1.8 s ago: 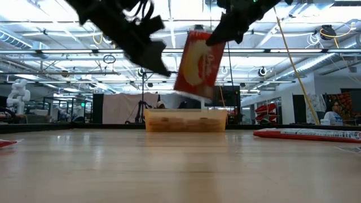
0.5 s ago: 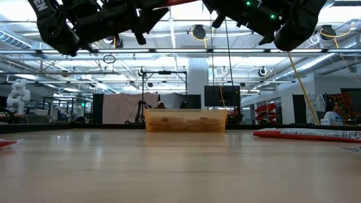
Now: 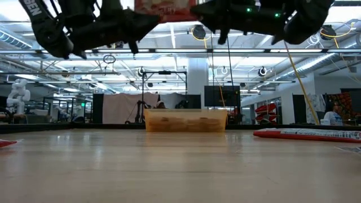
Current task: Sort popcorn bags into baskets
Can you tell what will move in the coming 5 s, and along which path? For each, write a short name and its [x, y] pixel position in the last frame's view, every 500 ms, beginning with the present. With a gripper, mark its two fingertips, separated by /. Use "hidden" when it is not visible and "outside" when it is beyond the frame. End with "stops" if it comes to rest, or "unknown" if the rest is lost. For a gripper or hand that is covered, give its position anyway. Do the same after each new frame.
red popcorn bag: [166, 6] [159, 58] [156, 69] [155, 74] [167, 70] [189, 71] [200, 85] [202, 93] [205, 103] [207, 111] [207, 116]
robot's left gripper: [161, 19]/[161, 18] [145, 67]/[145, 66] [139, 76]/[139, 76] [137, 81]/[137, 80] [137, 89]/[139, 81] [141, 79]/[142, 69] [145, 64]/[145, 54] [145, 62]/[145, 52] [145, 61]/[144, 50] stops
robot's right gripper: [190, 8]/[190, 12] [194, 26]/[199, 35] [165, 49]/[169, 57] [159, 66]/[160, 68] [169, 64]/[169, 64] [195, 59]/[195, 59] [203, 80]/[203, 80] [205, 88]/[206, 89] [211, 97]/[212, 98] [212, 97]/[218, 101] [209, 97]/[215, 101]

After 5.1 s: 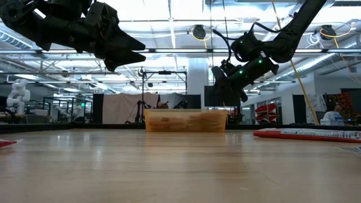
red popcorn bag: [5, 143] [5, 143] [5, 143] [5, 142] [5, 141] [54, 121] [116, 96] [139, 88] [136, 92] [132, 96] [136, 97]
robot's left gripper: [146, 58]/[145, 48] [136, 73]/[133, 63] [61, 109]/[46, 91] outside outside outside [112, 58]/[112, 58] [132, 58]/[132, 58] [134, 69]/[134, 69] stops
robot's right gripper: [208, 98]/[214, 102] [203, 86]/[204, 88] [194, 80]/[194, 81] [200, 78]/[199, 79] [200, 79]/[199, 79] [198, 72]/[197, 73] [191, 54]/[192, 60] [180, 77]/[184, 82] [142, 90]/[150, 94] [144, 90]/[151, 94] [143, 81]/[151, 88]

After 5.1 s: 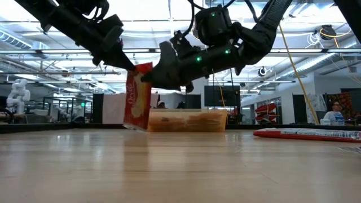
red popcorn bag: [138, 97] [147, 99] [155, 95] [159, 88] [157, 89] [157, 89] [157, 76] [157, 54] [166, 71] [168, 89] [164, 99]
robot's left gripper: [135, 69]/[135, 69] [136, 67]/[136, 67] [117, 87]/[121, 85] [122, 88]/[125, 83] [130, 83]/[130, 77] [150, 94]/[151, 92] [154, 88]/[154, 87] [156, 55]/[156, 54] [161, 74]/[162, 74] [165, 93]/[165, 92] [161, 97]/[162, 96]
robot's right gripper: [144, 81]/[152, 87] [155, 92]/[155, 92] [159, 88]/[159, 88] [166, 79]/[166, 80] [166, 81]/[166, 81] [166, 81]/[166, 81] [172, 74]/[173, 75] [213, 70]/[215, 71] [231, 67]/[232, 69] stops

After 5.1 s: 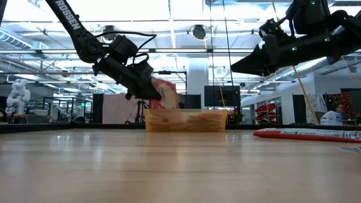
red popcorn bag: [163, 100] [165, 113] [166, 118] stops
robot's left gripper: [159, 99]/[161, 98] [153, 100]/[159, 98] [165, 89]/[169, 88] [172, 108]/[173, 108] [167, 114]/[168, 114] [168, 108]/[169, 108] [163, 115]/[163, 115] [159, 85]/[159, 85] [168, 73]/[168, 73] stops
robot's right gripper: [231, 68]/[232, 70] [231, 67]/[232, 69] [230, 67]/[232, 70] [227, 66]/[229, 69] [227, 68]/[229, 71] [228, 70]/[230, 72] [228, 70]/[230, 72] [231, 80]/[233, 81] [254, 101]/[255, 104] [310, 107]/[307, 114] outside

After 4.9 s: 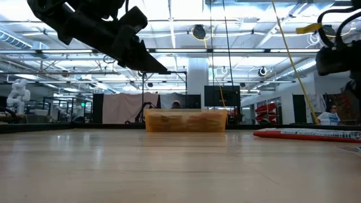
red popcorn bag: [309, 135] [309, 135] [301, 135] [267, 125] [222, 109] [211, 102] [195, 98] [171, 95] [164, 92] [173, 92] [202, 86]
robot's left gripper: [166, 71]/[166, 71] [162, 82]/[162, 82] [158, 88]/[158, 88] [167, 66]/[167, 66] [196, 67]/[196, 69] [210, 94]/[213, 98] [193, 74]/[193, 74] [166, 81]/[166, 81] [166, 83]/[166, 82] [165, 83]/[166, 82] [126, 100]/[130, 104]
robot's right gripper: outside outside/[360, 123] outside/[351, 138] [301, 121]/[301, 121] [247, 90]/[247, 90] [233, 83]/[233, 83] [224, 63]/[224, 64] [204, 56]/[208, 59] [175, 68]/[178, 72] [175, 88]/[175, 88] [209, 79]/[209, 79]

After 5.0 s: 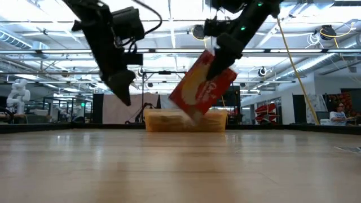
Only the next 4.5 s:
red popcorn bag: [202, 86] [196, 35] [183, 21] [171, 14] [166, 36] [161, 58] [162, 62] [170, 63] [190, 69] [201, 88]
robot's left gripper: [126, 100]/[130, 104] [154, 85]/[159, 83] [170, 32]/[174, 20] [171, 19]/[172, 16] [162, 60]/[162, 59] [155, 68]/[155, 66] [152, 71]/[152, 70] [152, 71]/[153, 68] [152, 73]/[154, 63] [153, 68]/[154, 59]
robot's right gripper: [209, 79]/[209, 79] [204, 37]/[204, 37] [190, 6]/[191, 6] [175, 9]/[175, 10] [190, 51]/[194, 54] [180, 37]/[184, 44] [167, 47]/[170, 53] [172, 50]/[173, 51] [194, 49]/[194, 50] [205, 75]/[205, 76]

